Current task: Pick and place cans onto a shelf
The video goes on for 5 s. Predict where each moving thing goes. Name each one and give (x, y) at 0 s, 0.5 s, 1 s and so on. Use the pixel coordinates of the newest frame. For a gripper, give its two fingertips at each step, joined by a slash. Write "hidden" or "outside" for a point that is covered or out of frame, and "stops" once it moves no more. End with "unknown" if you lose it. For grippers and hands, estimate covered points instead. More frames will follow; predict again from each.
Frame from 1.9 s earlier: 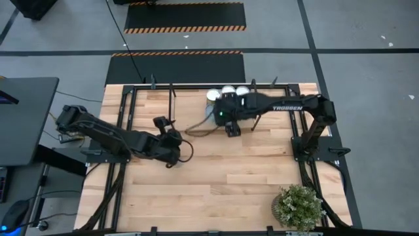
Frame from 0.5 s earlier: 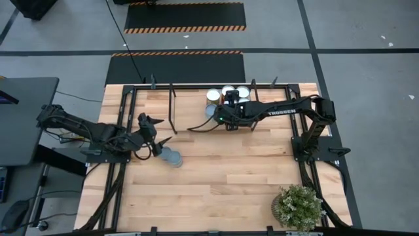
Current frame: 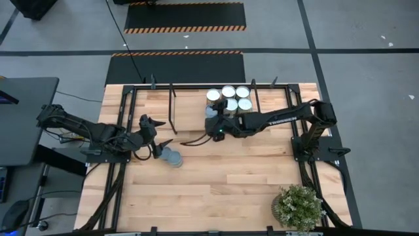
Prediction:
pink and blue can: (175, 159) (175, 159) (175, 159) (175, 159) (175, 159) (183, 160) (187, 160) stops
robot's left gripper: (166, 123)/(173, 139) (166, 123)/(173, 139) (166, 124)/(173, 140) (162, 147)/(164, 162) (158, 143)/(164, 158) (172, 148)/(177, 164) (173, 144)/(179, 159) (179, 138)/(186, 153) stops
robot's right gripper: (210, 122)/(210, 106) (205, 117)/(206, 104) (204, 115)/(205, 101) (188, 148)/(186, 130) (186, 160)/(184, 143) (189, 166)/(187, 149) (195, 162)/(191, 146) (194, 165)/(191, 149) (189, 166)/(188, 150) (190, 168)/(188, 152) (190, 167)/(188, 154)

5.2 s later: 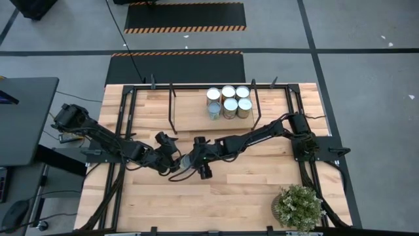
pink and blue can: (187, 162) hidden hidden hidden (198, 111) (198, 110) (198, 110) hidden (198, 109) stops
robot's left gripper: (179, 140)/(186, 155) (174, 138)/(180, 154) (173, 144)/(178, 160) (174, 143)/(179, 159) (174, 143)/(179, 159) (174, 144)/(179, 160) (173, 149)/(177, 165) (173, 152)/(176, 169) stops
robot's right gripper: (192, 166)/(190, 153) (197, 151)/(194, 138) (195, 121)/(194, 107) (198, 116)/(197, 104) (199, 118)/(199, 105) (199, 113)/(199, 99) (198, 115)/(197, 100) (192, 111)/(191, 97) (190, 109)/(192, 95) (193, 106)/(195, 93) (195, 107)/(195, 95)

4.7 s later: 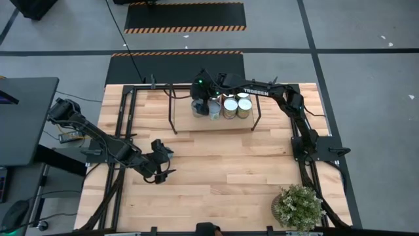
short can with grey-blue lid: (166, 153) (166, 153) (166, 153) (166, 153) (166, 153) (166, 153) (166, 154) (173, 154) (180, 153) (182, 153) (183, 152)
robot's left gripper: (174, 153)/(176, 170) (174, 153)/(176, 170) (174, 153)/(176, 170) (174, 153)/(176, 170) (171, 152)/(174, 169) (152, 153)/(156, 168) (149, 142)/(158, 154) (159, 144)/(168, 156) (166, 141)/(175, 153) (172, 138)/(180, 151) (171, 139)/(179, 152)
robot's right gripper: (193, 107)/(194, 94) (195, 105)/(196, 96) (196, 108)/(197, 101) (197, 114)/(197, 107) (197, 108)/(197, 100) (191, 126)/(189, 118) (187, 149)/(184, 141) (191, 157)/(187, 148) (186, 162)/(182, 148) stops

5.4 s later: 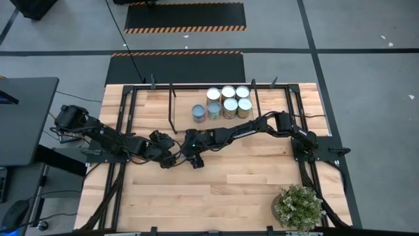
short can with grey-blue lid: (185, 151) hidden hidden (188, 129) (185, 121) (186, 115) (187, 111) (187, 112) (187, 117) (186, 122) (187, 119)
robot's left gripper: (170, 140)/(178, 153) (166, 145)/(173, 159) (165, 148)/(171, 162) (170, 143)/(175, 159) (164, 135)/(169, 152) stops
robot's right gripper: (186, 160)/(183, 146) (188, 159)/(186, 147) (191, 152)/(188, 140) (188, 138)/(186, 124) (183, 123)/(183, 109) (180, 116)/(180, 103) (184, 118)/(184, 105) (184, 119)/(184, 106) (185, 125)/(183, 113) (185, 127)/(182, 115) (187, 126)/(184, 111)

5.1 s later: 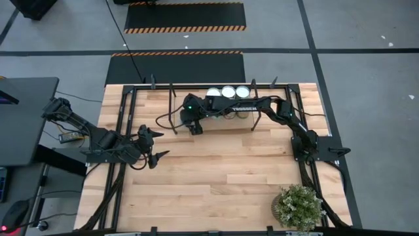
robot's left gripper: (164, 135)/(170, 151) (164, 136)/(169, 153) (165, 137)/(170, 153) (165, 137)/(170, 153) (164, 137)/(169, 153) (164, 136)/(168, 153) (159, 126)/(164, 143) (148, 108)/(155, 123) (140, 105)/(147, 120) (149, 113)/(151, 130) (155, 119)/(156, 135)
robot's right gripper: (186, 126)/(184, 111) (182, 124)/(180, 108) (180, 124)/(182, 108) (187, 120)/(189, 105) (186, 121)/(187, 105) (199, 133)/(199, 117) (208, 140)/(209, 123) (219, 127)/(220, 109) (238, 117)/(241, 100) (243, 117)/(244, 101) (246, 117)/(246, 103)

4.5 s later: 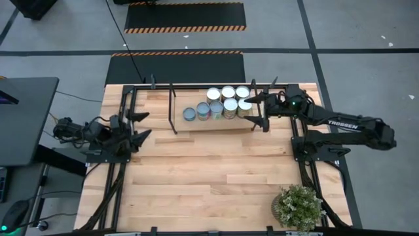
robot's left gripper: (149, 113)/(151, 130) (155, 119)/(156, 135) (157, 125)/(157, 144) stops
robot's right gripper: (243, 117)/(244, 101) (246, 117)/(246, 103) (254, 120)/(252, 106) (257, 117)/(255, 105) stops

